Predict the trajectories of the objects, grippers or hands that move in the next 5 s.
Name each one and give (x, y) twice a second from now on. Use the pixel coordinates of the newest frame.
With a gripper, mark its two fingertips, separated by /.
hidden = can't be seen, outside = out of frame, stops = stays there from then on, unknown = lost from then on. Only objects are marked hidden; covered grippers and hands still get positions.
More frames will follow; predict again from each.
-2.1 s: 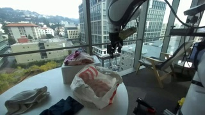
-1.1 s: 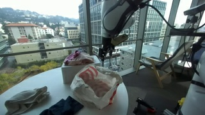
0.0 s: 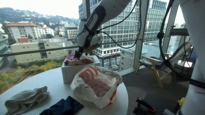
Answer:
pink garment: (78, 59) (78, 59) (79, 59) (79, 56) (79, 52) (81, 50) (87, 51) (92, 52) (100, 60) (110, 74) (107, 74)
gripper: (86, 56)/(79, 60) (87, 55)/(80, 59) (88, 57)/(81, 60) (85, 58)/(82, 59) (81, 50)/(80, 51) (79, 34)/(77, 34) (82, 25)/(80, 25) (89, 34)/(88, 34) (102, 51)/(100, 51) (107, 64)/(106, 65) (105, 62)/(103, 63)

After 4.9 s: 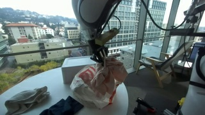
pink garment: (108, 75) (105, 70) (100, 75) (95, 79) (96, 81) (97, 83) (99, 84) (99, 86) (99, 86) (100, 87) (100, 88)
gripper: (105, 64)/(104, 65) (102, 58)/(101, 60) (95, 62)/(94, 63) (91, 67)/(90, 68) (94, 78)/(92, 79) (92, 75)/(90, 76) (96, 78)/(95, 78) (95, 84)/(94, 85) (96, 80)/(91, 83) (96, 66)/(89, 71) (81, 67)/(72, 72)

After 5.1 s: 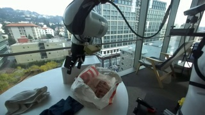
pink garment: (100, 88) (100, 88) (100, 88) (100, 88) (100, 88) (100, 88) (100, 88) (100, 88) (101, 87) (104, 87) (104, 87)
dark navy garment: (63, 108) (63, 108) (63, 108) (63, 108) (61, 109) (60, 110) (58, 111) (59, 110) (64, 105) (68, 98) (69, 91)
gripper: (79, 69)/(70, 74) (66, 84)/(60, 94) (63, 98)/(62, 111) (61, 109)/outside (61, 106)/outside (60, 105)/outside (63, 111)/outside (63, 113)/(64, 114) (75, 95)/(75, 96) (81, 82)/(81, 82) (82, 67)/(82, 68)

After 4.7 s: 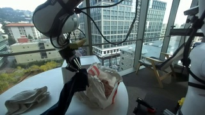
dark navy garment: (69, 93) (70, 90) (74, 85) (70, 89) (66, 94) (64, 101) (65, 105) (65, 105) (65, 105) (64, 106) (64, 107)
gripper: (81, 74)/(81, 75) (84, 62)/(83, 62) (90, 47)/(90, 48) (77, 53)/(77, 54) (65, 70)/(65, 71) (56, 88)/(55, 89) (61, 102)/(61, 103) (66, 97)/(65, 107) (67, 100)/(68, 114) (64, 106)/outside (63, 111)/outside

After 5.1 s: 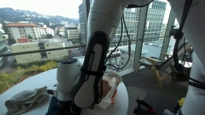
dark navy garment: (63, 107) (63, 107) (61, 109) (54, 101) (45, 75) (36, 48) (43, 37) (66, 40) (88, 43) (97, 52) (99, 59)
gripper: (63, 112)/outside (63, 114)/outside outside outside (18, 86)/(16, 88) (25, 41)/(24, 43) (50, 11)/(49, 12) (77, 15)/(76, 16) (91, 27)/(91, 29) (96, 41)/(96, 43) (100, 50)/(99, 51)

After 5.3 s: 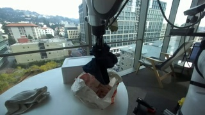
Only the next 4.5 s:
dark navy garment: (101, 64) (102, 65) (106, 73) (100, 70) (96, 73) (92, 70) (94, 75) (99, 78) (101, 81) (102, 84)
gripper: (101, 51)/(101, 52) (103, 51)/(102, 52) (106, 59)/(106, 60) (100, 58)/(100, 59) (96, 61)/(96, 62) (91, 57)/(91, 59) (93, 63)/(93, 64) (101, 67)/(101, 68) (100, 74)/(101, 75) (100, 79)/(101, 80)

